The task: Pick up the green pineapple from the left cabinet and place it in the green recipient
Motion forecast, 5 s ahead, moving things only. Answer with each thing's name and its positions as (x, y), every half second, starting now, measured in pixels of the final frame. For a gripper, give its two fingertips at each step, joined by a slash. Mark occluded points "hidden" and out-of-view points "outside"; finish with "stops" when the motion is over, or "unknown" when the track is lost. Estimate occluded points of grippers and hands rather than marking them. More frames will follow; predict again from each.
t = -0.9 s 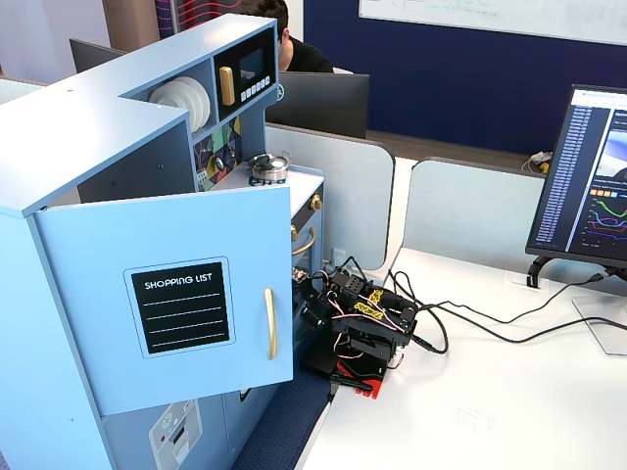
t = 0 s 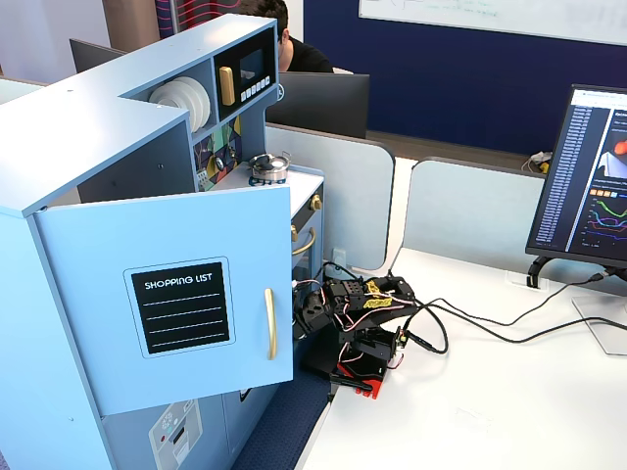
black robot gripper: (261, 336)/(264, 333) (245, 316)/(248, 310) (224, 301)/(230, 289) (203, 297)/(211, 280) (191, 297)/(199, 281) (190, 293)/(197, 281) (197, 282)/(203, 271) (228, 258)/(234, 247) (241, 226)/(247, 216) (218, 195)/(224, 185) (225, 206)/(233, 194)

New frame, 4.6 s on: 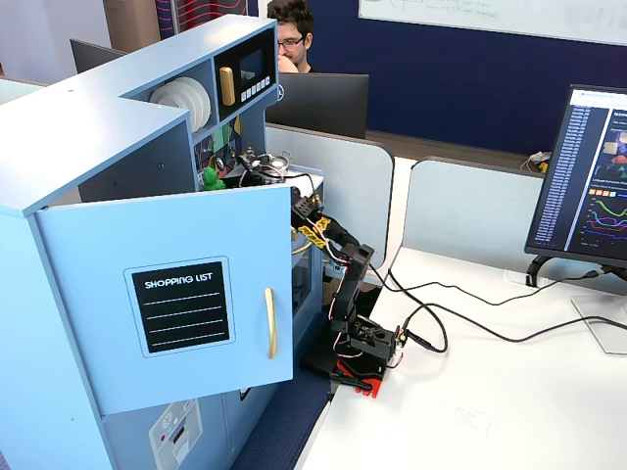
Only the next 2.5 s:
black robot gripper: (212, 189)/(218, 179) (229, 210)/(237, 198) (246, 231)/(255, 216) (261, 314)/(265, 309) (273, 335)/(276, 333) (273, 335)/(276, 333)

